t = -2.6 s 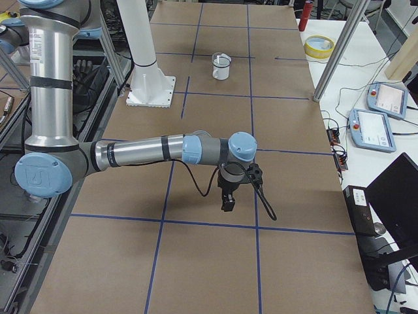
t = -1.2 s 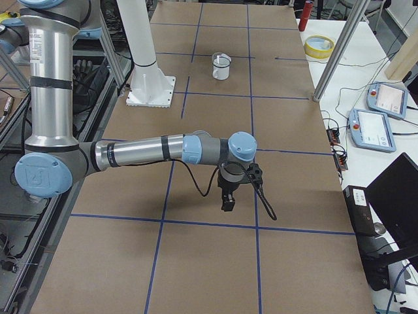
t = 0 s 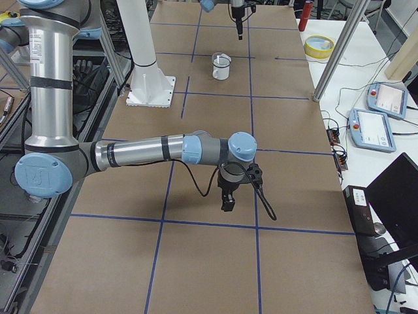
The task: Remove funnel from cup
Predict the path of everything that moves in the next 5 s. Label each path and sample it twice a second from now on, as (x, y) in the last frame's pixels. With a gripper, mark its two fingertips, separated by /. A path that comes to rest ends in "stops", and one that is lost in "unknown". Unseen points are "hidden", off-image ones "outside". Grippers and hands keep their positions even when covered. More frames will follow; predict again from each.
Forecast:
clear funnel: (221, 61) (221, 61) (221, 61) (226, 57) (232, 52) (237, 47) (249, 53) (262, 62) (273, 69) stops
robot's left gripper: (238, 37)/(239, 43) (226, 55)/(227, 63) (223, 63)/(224, 71) (222, 68)/(222, 68) (220, 59)/(220, 59) (240, 47)/(241, 47) (267, 56)/(267, 55) (277, 63)/(278, 63) (278, 66)/(279, 65) (272, 62)/(280, 58) (260, 50)/(266, 50)

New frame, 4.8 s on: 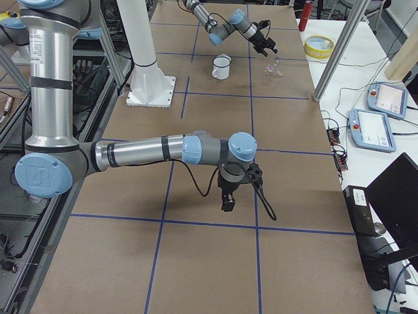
white lid with knob: (223, 58) (223, 58) (223, 58) (223, 58) (223, 58) (223, 58) (223, 58) (223, 58) (223, 58) (225, 49) (225, 46)
robot's left gripper: (266, 58)/(275, 55) (254, 39)/(256, 42) (246, 30)/(244, 36) (232, 40)/(229, 47) (227, 50)/(225, 56) (226, 54)/(224, 59) (224, 56)/(223, 61) (223, 57)/(222, 61) (223, 57)/(222, 60) (225, 48)/(224, 51) (228, 38)/(227, 41)

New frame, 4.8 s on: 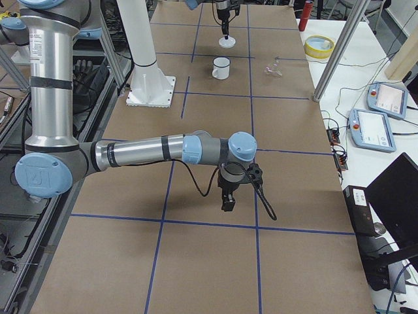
white lid with knob: (227, 42) (224, 49) (221, 56) (221, 58) stops
robot's left gripper: (227, 39)/(226, 42) (226, 44)/(225, 47) (221, 54)/(221, 57) (221, 55)/(221, 58) (221, 56)/(221, 59) (222, 57)/(222, 60) (222, 57)/(222, 60) (222, 57)/(222, 60) (223, 51)/(223, 59) (236, 31)/(232, 38) (245, 5)/(240, 11)

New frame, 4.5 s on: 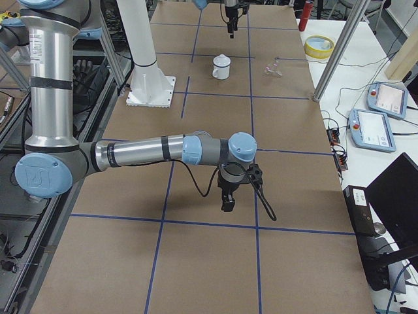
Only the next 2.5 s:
robot's left gripper: (236, 33)/(232, 40) (245, 6)/(240, 12) outside outside stops

